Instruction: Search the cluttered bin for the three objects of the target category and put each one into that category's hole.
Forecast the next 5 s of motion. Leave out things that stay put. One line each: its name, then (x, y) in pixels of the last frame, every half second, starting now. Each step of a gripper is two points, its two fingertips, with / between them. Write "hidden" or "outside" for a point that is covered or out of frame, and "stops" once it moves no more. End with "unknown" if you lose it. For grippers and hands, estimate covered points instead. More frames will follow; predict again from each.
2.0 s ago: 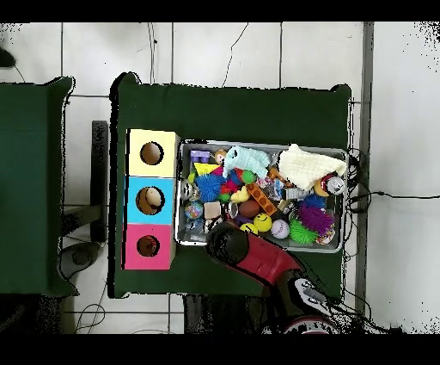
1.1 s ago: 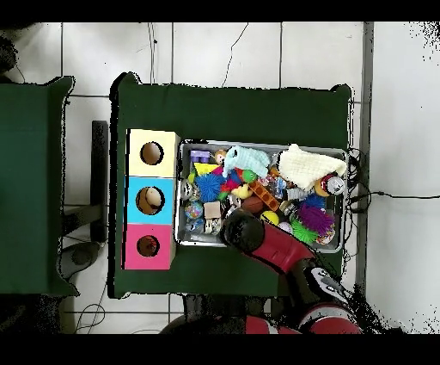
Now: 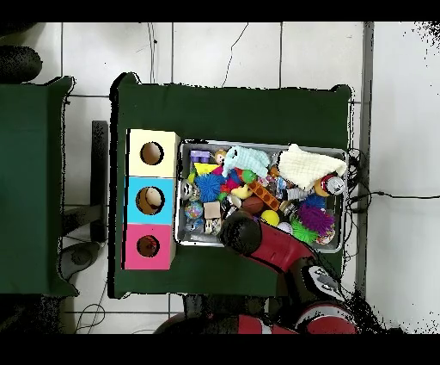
gripper: (241, 215)/(241, 215) (243, 213)/(243, 213) (244, 212)/(244, 212) (246, 199)/(246, 199) (246, 196)/(246, 196) (241, 193)/(250, 197) (240, 192)/(251, 198) (240, 194)/(251, 200) (237, 189)/(248, 195) stops

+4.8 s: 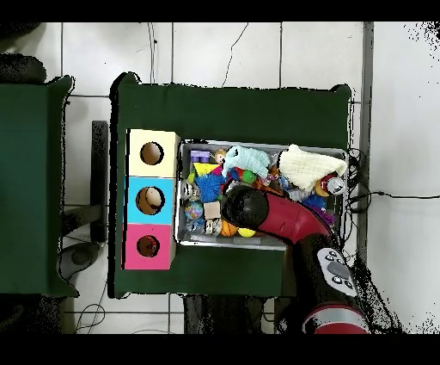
gripper: (236, 187)/(247, 193) (236, 188)/(246, 196) (241, 186)/(249, 196) (248, 185)/(256, 195) (254, 182)/(261, 193) (249, 182)/(256, 193) (238, 182)/(245, 192) (233, 179)/(239, 190) (241, 178)/(246, 188) stops

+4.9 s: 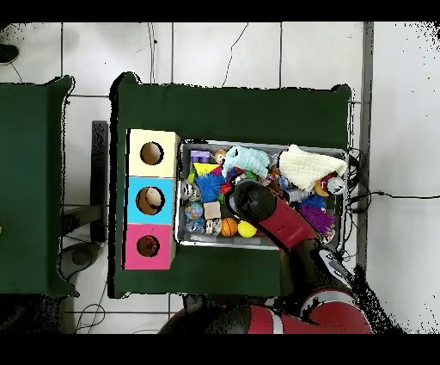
gripper: (240, 180)/(246, 190) (231, 180)/(238, 190) (233, 190)/(240, 200) (241, 194)/(248, 203) (243, 191)/(251, 200) (238, 196)/(245, 205) (238, 198)/(245, 207) (241, 192)/(248, 201) (241, 191)/(248, 200) (243, 196)/(245, 197) (243, 196)/(245, 197)

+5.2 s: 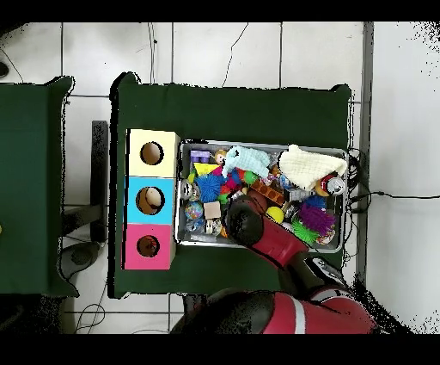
small yellow plush toy with loop: (237, 199) (236, 198) (236, 198) hidden hidden hidden hidden (225, 209) (212, 222) (207, 233) (206, 239)
gripper: (242, 196)/(243, 197) (237, 197)/(238, 199) (236, 199)/(237, 200) (235, 201)/(236, 202) (231, 201)/(233, 203) (233, 199)/(235, 201) (232, 198)/(234, 199) (221, 214)/(223, 215) (209, 229)/(211, 230) (206, 237)/(208, 238) (205, 242)/(207, 244)

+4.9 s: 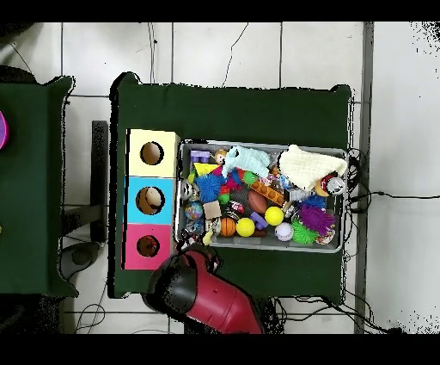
small yellow plush toy with loop: (206, 238) (203, 240) (198, 245) (191, 246) (182, 248) (180, 249) (175, 251) (167, 254) (165, 255) (162, 258) (155, 261)
gripper: (206, 242)/(208, 243) (202, 243)/(204, 245) (198, 247)/(200, 249) (189, 248)/(191, 250) (179, 250)/(180, 252) (179, 251)/(181, 253) (176, 252)/(177, 254) (167, 254)/(168, 256) (165, 256)/(166, 258) (166, 256)/(167, 258) (156, 264)/(157, 266)

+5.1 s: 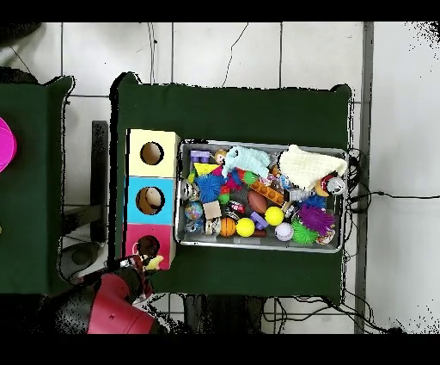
small yellow plush toy with loop: (153, 262) (146, 260) (140, 258) (147, 253) (159, 253) (162, 253) (157, 249) (155, 243) (165, 237) (170, 234) (168, 231)
gripper: (154, 264)/(155, 266) (149, 260)/(150, 263) (145, 260)/(146, 263) (151, 255)/(151, 258) (163, 254)/(164, 257) (166, 255)/(166, 257) (160, 250)/(160, 253) (159, 245)/(159, 247) (169, 237)/(169, 240) (173, 235)/(174, 237) (170, 232)/(170, 235)

